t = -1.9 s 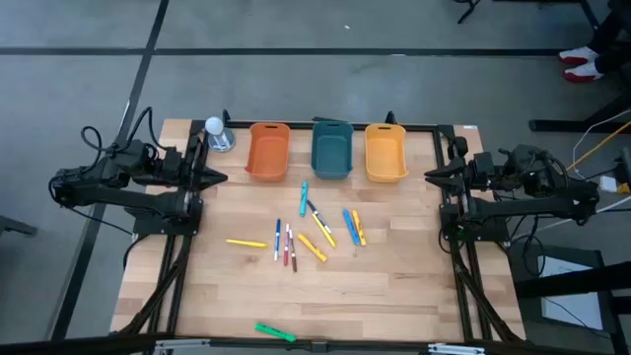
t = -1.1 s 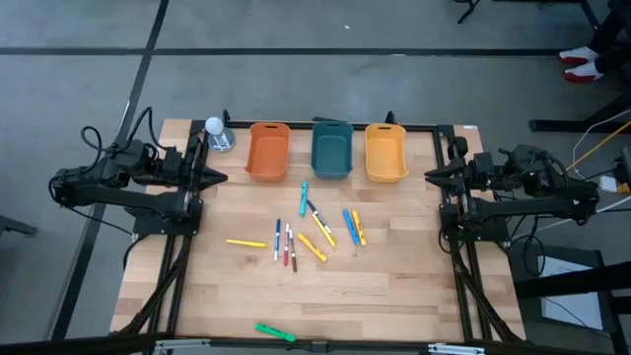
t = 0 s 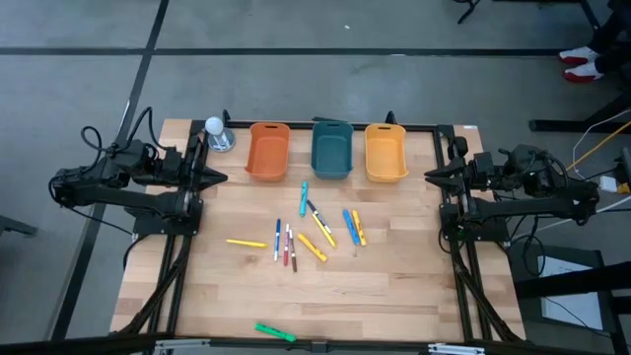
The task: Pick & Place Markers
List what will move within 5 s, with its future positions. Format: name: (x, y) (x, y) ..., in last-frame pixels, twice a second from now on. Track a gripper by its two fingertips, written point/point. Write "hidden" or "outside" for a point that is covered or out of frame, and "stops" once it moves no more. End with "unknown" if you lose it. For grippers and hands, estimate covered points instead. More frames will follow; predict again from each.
robot's right gripper: (417, 181)/(416, 177) (417, 181)/(416, 177) (417, 181)/(416, 177) (417, 181)/(416, 177) (417, 181)/(416, 177) (419, 178)/(418, 174) (439, 160)/(438, 155) (432, 151)/(431, 146) (456, 124)/(455, 120) (481, 94)/(481, 90) (466, 91)/(466, 87)

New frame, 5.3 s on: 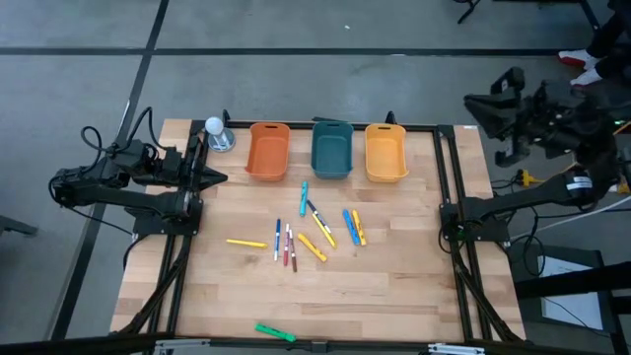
robot's right gripper: (444, 105)/(445, 100) (419, 127)/(419, 122) (400, 138)/(401, 134) (385, 144)/(386, 140) (377, 165)/(377, 161) (383, 177)/(383, 173) (384, 185)/(386, 182) (382, 182)/(384, 179) (377, 188)/(379, 185) (374, 194)/(376, 191) (379, 205)/(381, 203)

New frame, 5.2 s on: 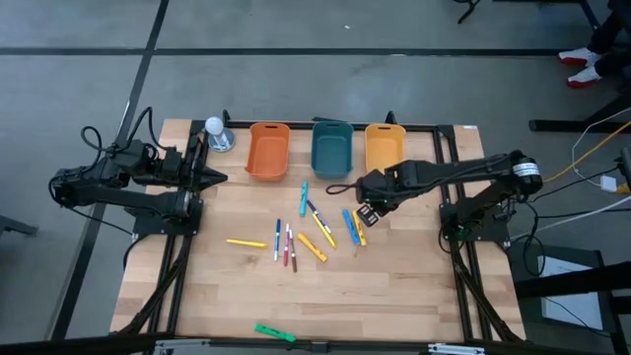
robot's right gripper: (377, 209)/(379, 207) (367, 218)/(376, 211) (358, 223)/(369, 214) (354, 219)/(366, 212) (351, 221)/(363, 215) (355, 222)/(366, 216) (356, 223)/(368, 217) (360, 224)/(372, 218) (362, 224)/(366, 222) stops

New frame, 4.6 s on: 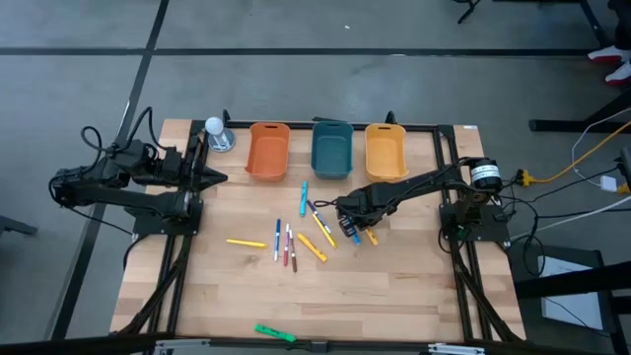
yellow marker: (366, 229) (366, 229) (361, 228) (358, 225) (360, 213) (362, 192) (364, 170) (367, 149) (372, 130) (382, 108) (396, 97)
robot's right gripper: (362, 225)/(365, 223) (362, 225)/(365, 223) (358, 224)/(361, 222) (351, 220)/(354, 218) (354, 206)/(357, 204) (356, 188)/(359, 186) (354, 167)/(357, 164) (358, 148)/(361, 145) (363, 125)/(367, 122) (373, 106)/(377, 103) (389, 89)/(393, 86)

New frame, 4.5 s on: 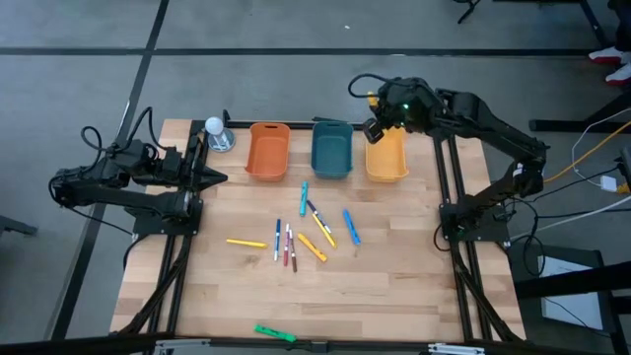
yellow marker: (382, 108) (396, 97) (411, 86) (418, 87) (421, 95) (420, 108) (414, 114) (408, 123) (403, 134) (397, 143) (394, 150)
robot's right gripper: (373, 106)/(377, 103) (389, 89)/(393, 86) (410, 78)/(414, 76) (421, 76)/(426, 74) (417, 89)/(422, 87) (418, 104)/(422, 103) (412, 108)/(417, 107) (406, 123)/(410, 122) (400, 134)/(403, 133) (394, 139)/(397, 138) (390, 147)/(393, 146)

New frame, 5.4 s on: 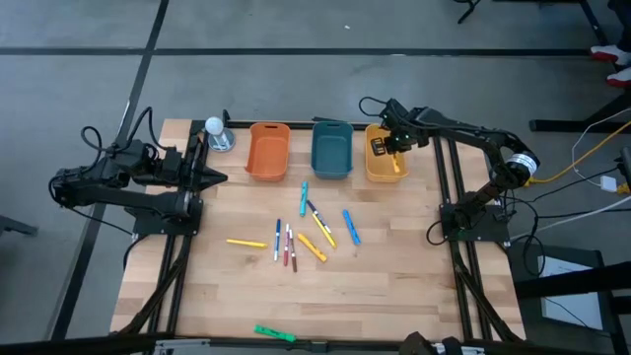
robot's right gripper: (389, 150)/(393, 150) (387, 149)/(391, 148) (388, 150)/(391, 150) (388, 155)/(391, 154) (386, 155)/(392, 154) (386, 154)/(392, 153) (385, 145)/(391, 144) (379, 149)/(385, 147) (368, 137)/(374, 134) (359, 130)/(364, 126) (352, 144)/(356, 139)

